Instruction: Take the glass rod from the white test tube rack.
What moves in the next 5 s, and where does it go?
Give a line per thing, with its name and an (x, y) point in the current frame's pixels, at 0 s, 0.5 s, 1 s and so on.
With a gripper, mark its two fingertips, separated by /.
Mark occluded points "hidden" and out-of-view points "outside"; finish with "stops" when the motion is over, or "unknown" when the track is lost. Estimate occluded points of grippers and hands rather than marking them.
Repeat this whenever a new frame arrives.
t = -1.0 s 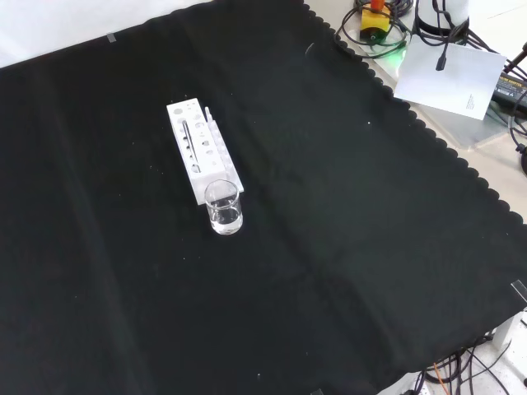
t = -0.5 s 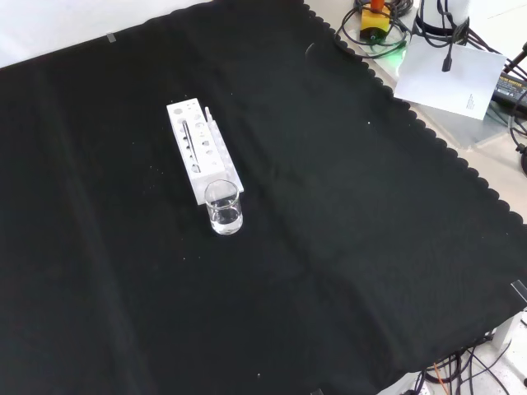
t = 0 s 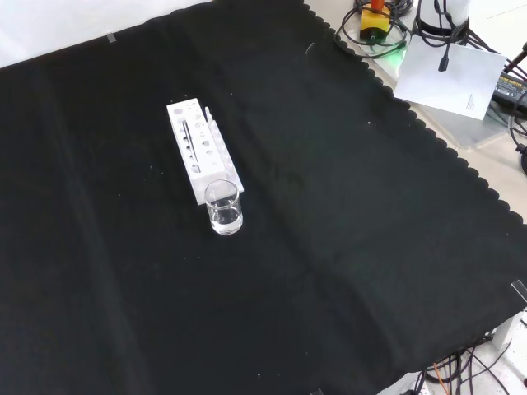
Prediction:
white robot gripper: outside outside outside outside (195, 2)/(254, 8) (189, 15)/(247, 28) (180, 35)/(239, 45) (172, 55)/(231, 63) (154, 64)/(212, 70) (147, 86)/(203, 88) (149, 103)/(203, 103)

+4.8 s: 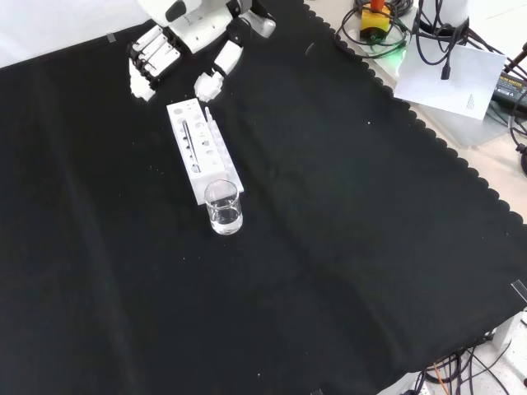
glass rod: (194, 160) (194, 160) (194, 160) (194, 160) (194, 160) (194, 160) (194, 159) (193, 158) (192, 158) (191, 157) (190, 147)
white robot gripper: (148, 98)/(203, 99) (151, 110)/(204, 109) (153, 121)/(204, 118) (151, 129)/(201, 125) (157, 136)/(202, 131) (168, 140)/(201, 132) (175, 138)/(197, 131) (175, 133)/(190, 128) (174, 133)/(187, 128) (172, 133)/(185, 129) (170, 124)/(186, 120)

